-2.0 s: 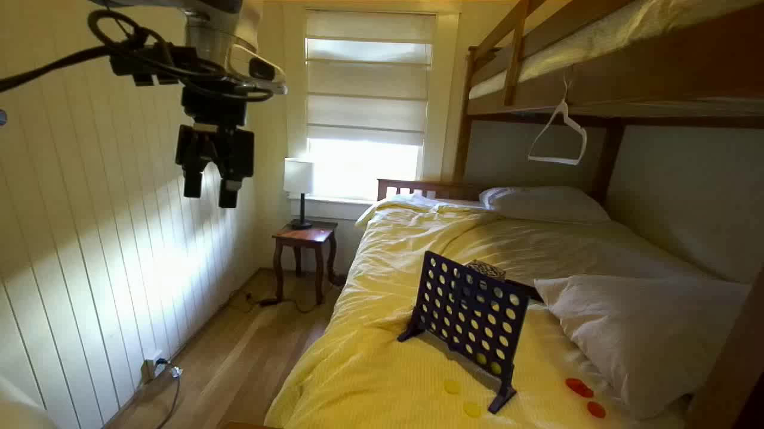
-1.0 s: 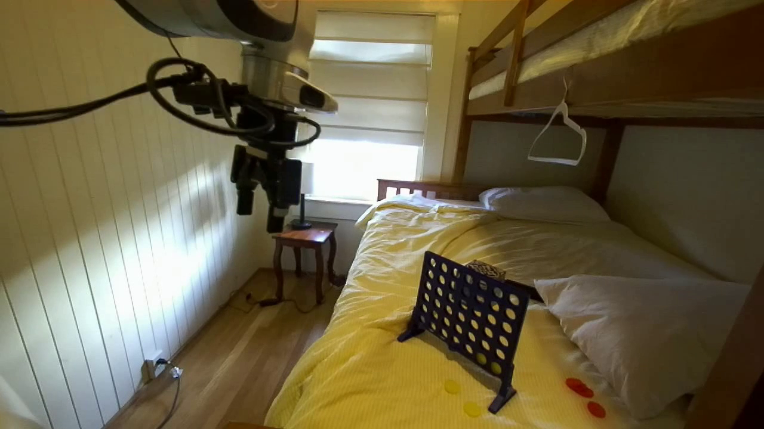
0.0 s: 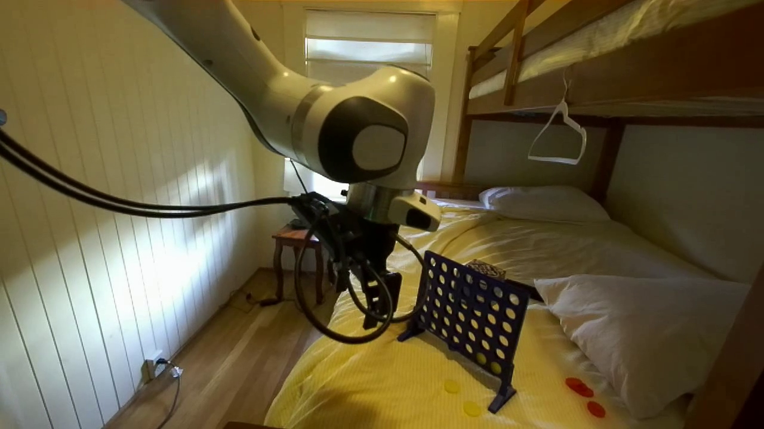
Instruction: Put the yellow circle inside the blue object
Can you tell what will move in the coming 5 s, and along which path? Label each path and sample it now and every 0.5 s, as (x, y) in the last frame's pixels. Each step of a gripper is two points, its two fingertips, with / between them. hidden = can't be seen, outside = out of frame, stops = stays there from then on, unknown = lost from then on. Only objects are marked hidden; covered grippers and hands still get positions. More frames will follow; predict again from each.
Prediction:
gripper: (370, 326)/(343, 293) (373, 327)/(346, 294) (414, 339)/(388, 312) (450, 357)/(424, 338) (451, 374)/(428, 358) (455, 379)/(431, 363) (452, 384)/(429, 370) (455, 382)/(433, 371) (461, 384)/(438, 375) stops

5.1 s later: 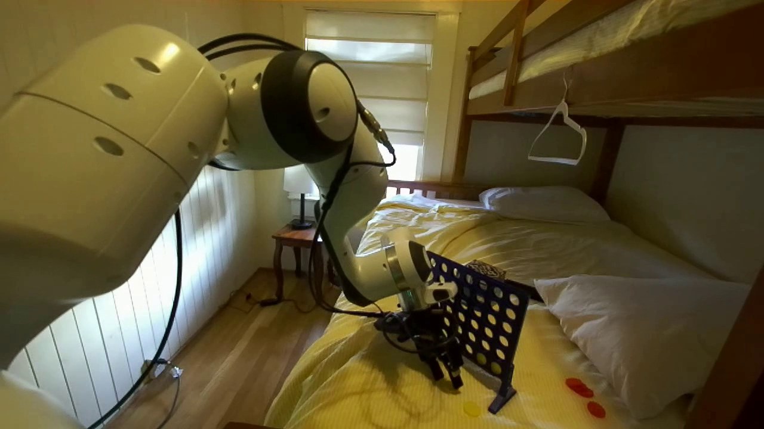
yellow disc: (451, 386) (451, 386) (449, 386) (450, 386) (450, 386) (451, 387) (450, 386) (445, 382) (441, 379) (435, 377) (430, 375)
gripper: (458, 384)/(442, 379) (460, 387)/(443, 381) (456, 389)/(451, 387) (459, 390)/(452, 388) (459, 390)/(455, 388) (466, 391)/(452, 387) (461, 388)/(450, 385) (457, 384)/(449, 382) (450, 380)/(448, 379) (448, 378)/(446, 377) (437, 380)/(435, 378)

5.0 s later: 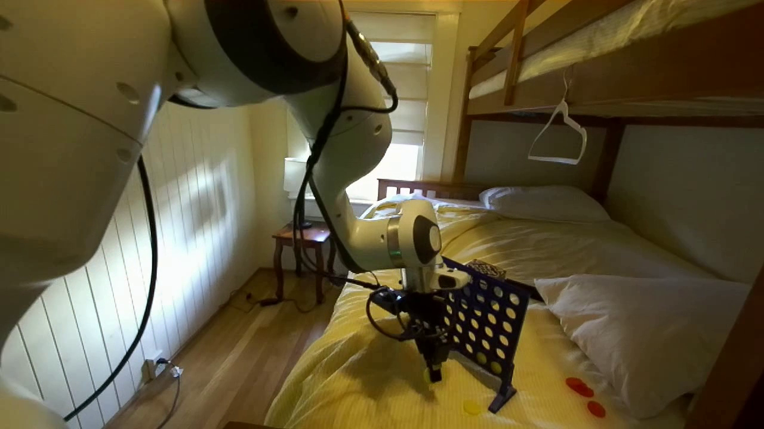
yellow disc: (430, 375) (428, 357) (431, 341) (435, 326) (439, 310) (448, 286) (458, 272) (466, 268) (478, 270) (488, 272) (489, 269)
gripper: (437, 380)/(435, 378) (434, 365)/(433, 363) (436, 336)/(436, 334) (445, 318)/(445, 315) (447, 314)/(447, 311) (454, 288)/(455, 286) (462, 269)/(463, 266) (470, 267)/(472, 265) (482, 269)/(484, 267) (495, 273)/(496, 272) (492, 266)/(494, 265)

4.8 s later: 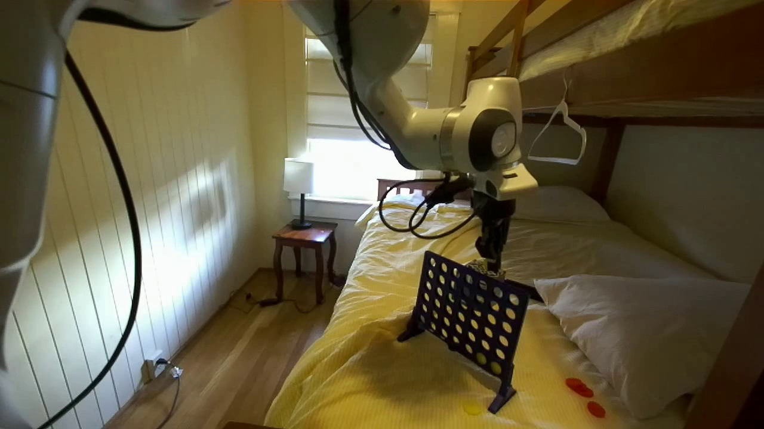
yellow disc: (491, 271) (486, 268) (486, 273) (483, 275) (483, 275) (484, 276) (485, 277) (482, 289) (475, 319) (468, 349) (468, 349)

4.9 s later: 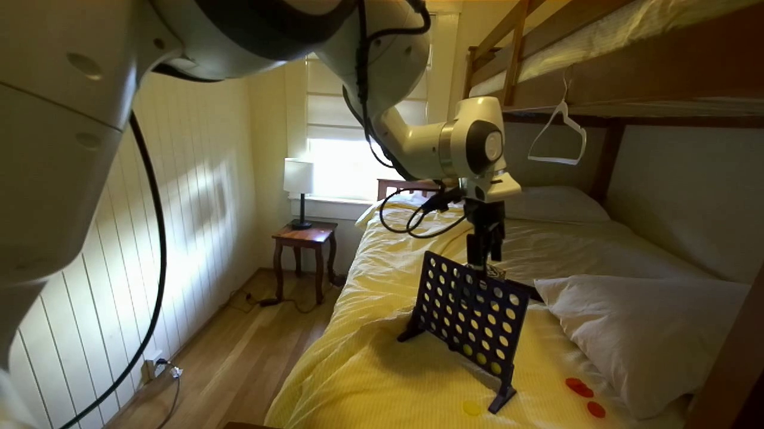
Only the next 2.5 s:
gripper: (483, 278)/(497, 261) (486, 276)/(492, 257) (492, 281)/(482, 262) (492, 286)/(466, 268) (476, 291)/(440, 273) (468, 295)/(430, 277)

